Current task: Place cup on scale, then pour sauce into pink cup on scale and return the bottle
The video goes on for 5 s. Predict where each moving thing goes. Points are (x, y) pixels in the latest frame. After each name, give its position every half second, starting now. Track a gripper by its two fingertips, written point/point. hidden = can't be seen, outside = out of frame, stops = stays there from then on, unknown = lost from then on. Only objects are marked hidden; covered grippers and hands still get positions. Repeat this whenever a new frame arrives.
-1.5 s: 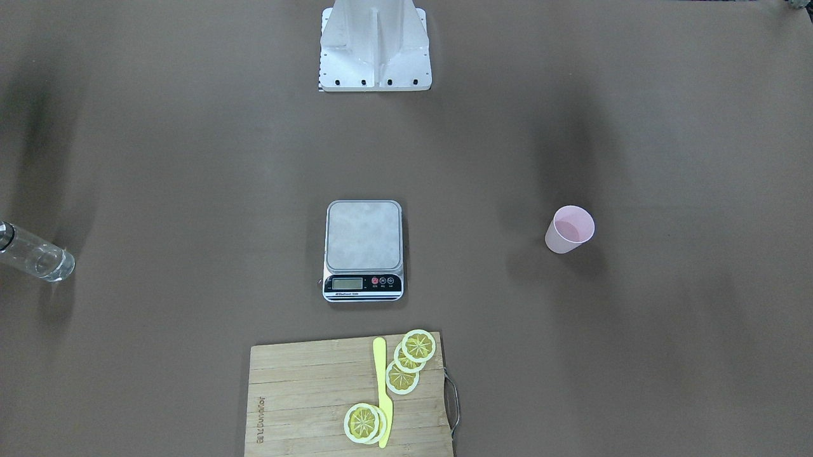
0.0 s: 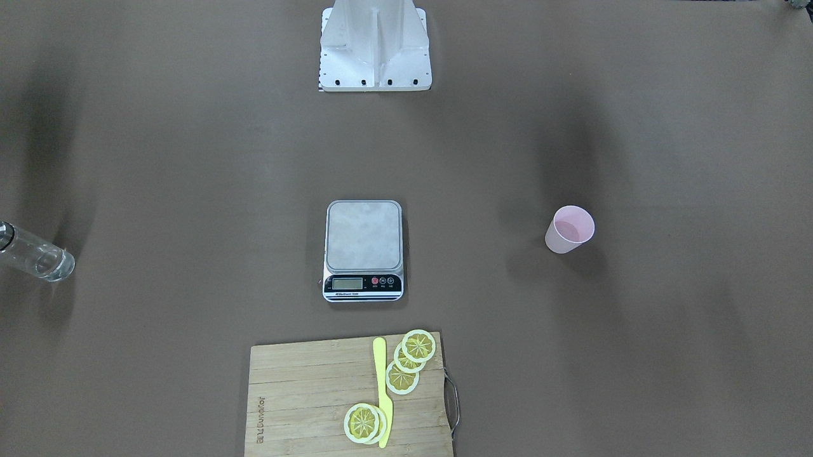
pink plastic cup: (569, 230) (569, 230) (569, 230) (569, 230) (569, 230) (569, 230) (569, 230) (556, 233) (525, 236) (472, 236) (431, 233)
robot's left gripper: outside outside outside/(802, 193) (757, 222)/(704, 210) (639, 223)/(593, 216) (605, 223)/(577, 219) (600, 231)/(579, 228) (586, 230)/(585, 230) (558, 235)/(557, 235) (493, 231)/(492, 230) (441, 216)/(440, 216)

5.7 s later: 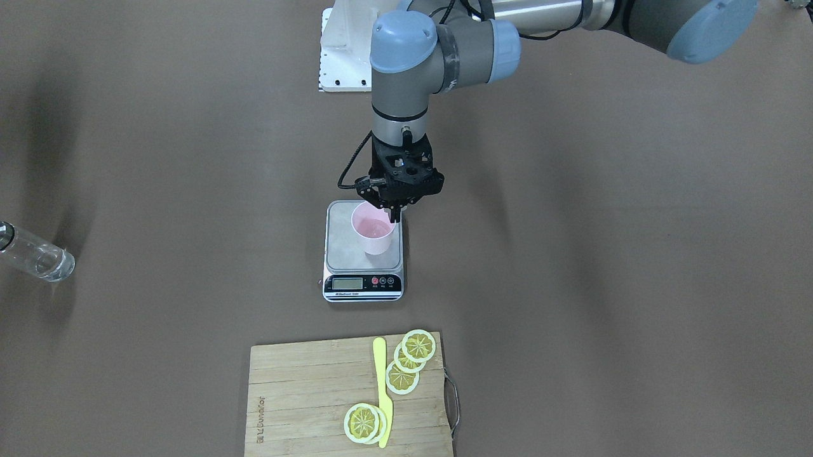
robot's left gripper: (399, 216)/(398, 216) (389, 220)/(389, 220) (388, 219)/(387, 219) (389, 218)/(388, 218) (389, 217)/(388, 218) (396, 215)/(379, 216) (428, 201)/(378, 200) (531, 189)/(477, 182) (668, 202)/(608, 192) (779, 198)/(715, 193) outside/(778, 178)
robot's right gripper: outside outside outside outside outside outside outside outside (24, 139)/outside (36, 143)/outside (43, 170)/outside

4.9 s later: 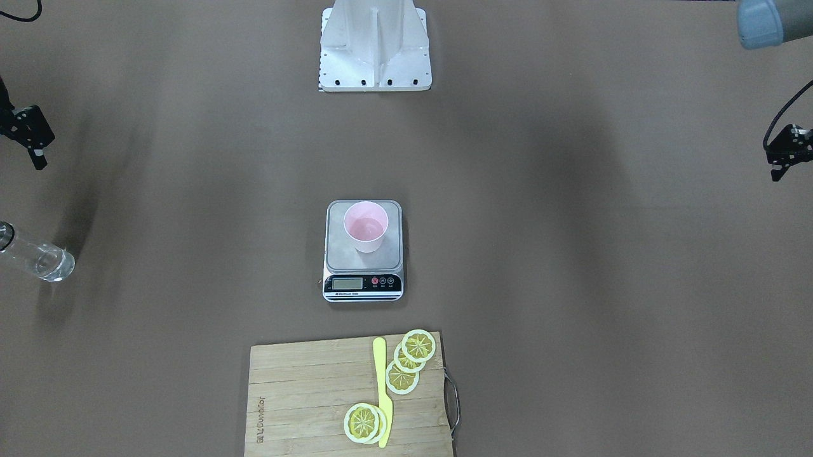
robot's right gripper: (41, 163)/outside (45, 203)/outside (57, 223)/(3, 219) (81, 251)/(30, 249) (76, 256)/(24, 253) (73, 262)/(21, 258) (73, 266)/(20, 262) (65, 268)/(18, 264) (60, 270)/(23, 267) stops

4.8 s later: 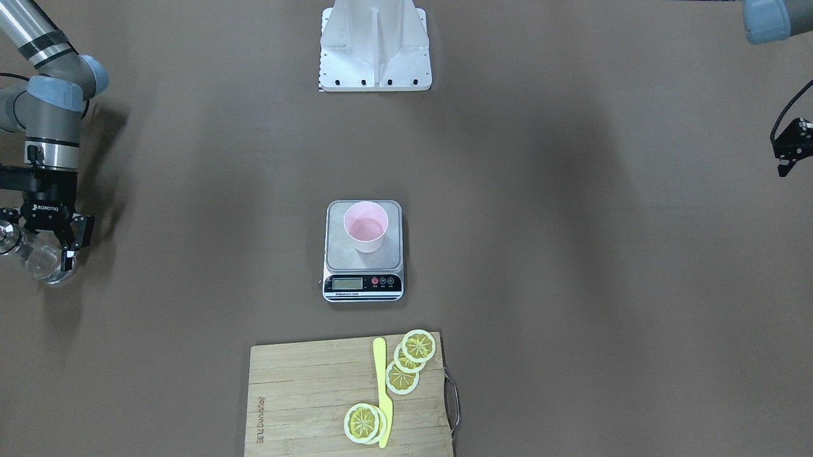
clear glass bottle with metal spout: (29, 253) (29, 253) (42, 254) (63, 255) (83, 257) (118, 243) (161, 225) (201, 217) (230, 212) (242, 211) (253, 210)
robot's left gripper: outside/(783, 174) outside/(780, 172) outside outside outside outside outside outside stops
robot's right gripper: (62, 270)/(24, 266) (59, 270)/(21, 267) (68, 272)/(30, 269) (79, 272)/(38, 271) (110, 279)/(68, 278) (128, 275)/(85, 273) (166, 247)/(126, 240) (206, 236)/(173, 225) (222, 231)/(194, 219) (231, 228)/(207, 214) (230, 228)/(209, 213)

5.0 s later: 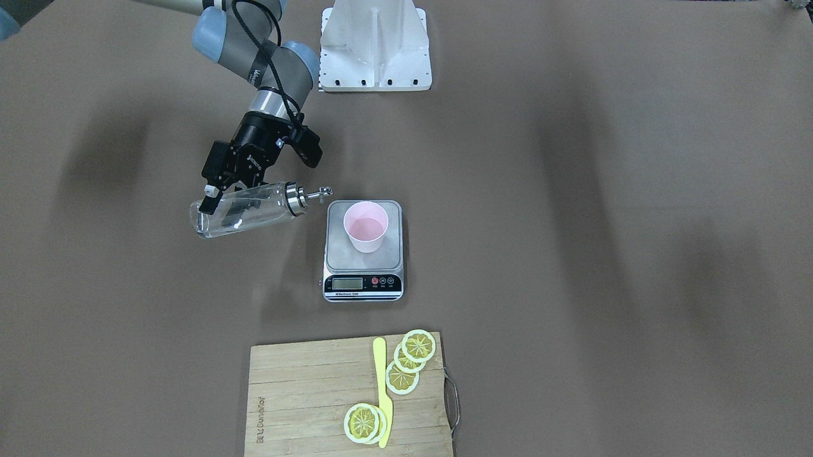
clear glass bottle with metal spout: (254, 209) (258, 211) (262, 212) (267, 215) (276, 219) (274, 221) (273, 223) (272, 224) (270, 225) (269, 225) (258, 218)
robot's right gripper: (230, 228)/(210, 213) (235, 228)/(219, 213) (233, 227)/(222, 212) (237, 229)/(227, 213) (246, 234)/(239, 218) (243, 237)/(236, 221) (239, 238)/(234, 222) (240, 238)/(236, 220) (239, 239)/(235, 221) (237, 240)/(232, 222) (237, 240)/(228, 221)

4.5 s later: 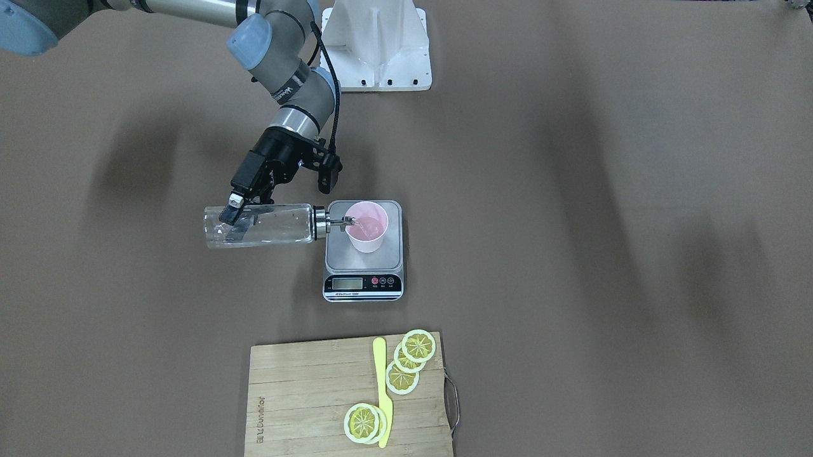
clear glass bottle with metal spout: (269, 225) (259, 218) (248, 212) (237, 206) (204, 198) (170, 190) (152, 206) (139, 220) (127, 231) (115, 241) (105, 246)
robot's right gripper: (237, 240)/(232, 222) (237, 240)/(228, 221) (234, 239)/(218, 220) (213, 217)/(187, 199) (181, 203)/(147, 184) (169, 204)/(130, 189) (164, 222)/(120, 214) (176, 239)/(135, 240) (169, 252)/(132, 257) (156, 256)/(121, 262) (142, 264)/(106, 267)

